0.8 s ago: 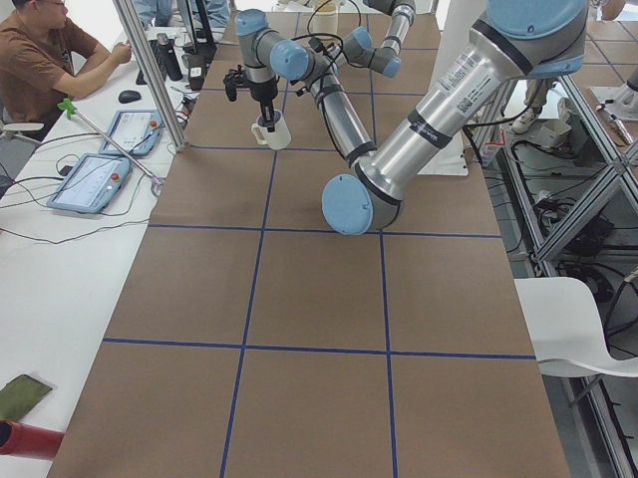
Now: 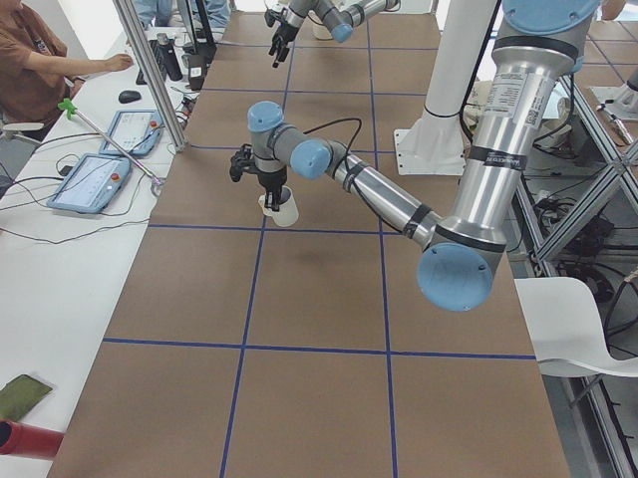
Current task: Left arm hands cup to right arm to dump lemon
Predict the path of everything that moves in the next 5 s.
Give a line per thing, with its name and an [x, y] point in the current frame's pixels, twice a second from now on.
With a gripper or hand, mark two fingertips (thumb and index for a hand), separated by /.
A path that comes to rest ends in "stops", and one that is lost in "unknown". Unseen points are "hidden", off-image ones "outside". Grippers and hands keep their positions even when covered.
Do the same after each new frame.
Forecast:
white mug with handle: [281, 207] [286, 242] [288, 260] [289, 267] [290, 271] stops
robot's left gripper: [277, 210]/[277, 208] [283, 249]/[284, 248] [284, 269]/[284, 268] [285, 274]/[285, 272] [286, 274]/[286, 273] [289, 275]/[289, 274] [287, 281]/[292, 261] [284, 288]/[291, 260] [283, 312]/[292, 281] stops
robot's right gripper: [275, 66]/[271, 55] [287, 47]/[284, 38] [292, 39]/[289, 31] [293, 38]/[290, 29] [293, 38]/[290, 29] [294, 37]/[291, 29] [294, 34]/[291, 26] [296, 20]/[292, 11] [305, 3]/outside outside outside

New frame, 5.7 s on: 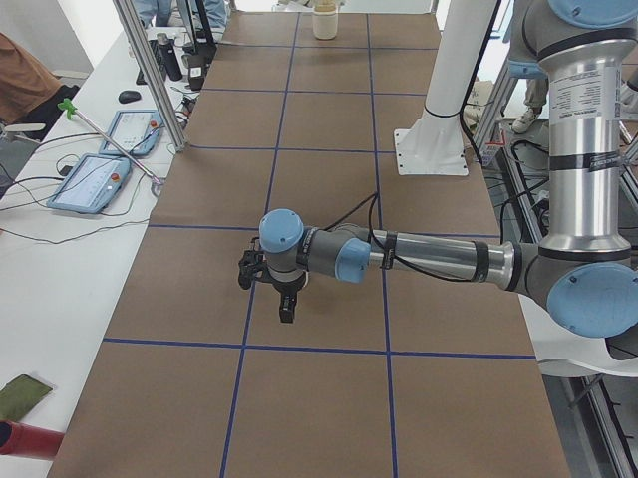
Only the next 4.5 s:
person's right hand in image: outside outside outside [85, 65]/[92, 72] [113, 75]/[120, 84] [119, 79]/[127, 88] [117, 81]/[127, 91] [117, 82]/[128, 92] outside outside
person's left hand in image: outside outside outside [52, 85]/[47, 95] outside outside outside [82, 77]/[85, 82] outside outside
robot's left gripper: [290, 317]/[295, 285] [290, 320]/[293, 287] [287, 328]/[292, 293] stops
robot's right gripper: outside [319, 5]/outside [321, 9]/[321, 1] [320, 13]/[320, 4] stops

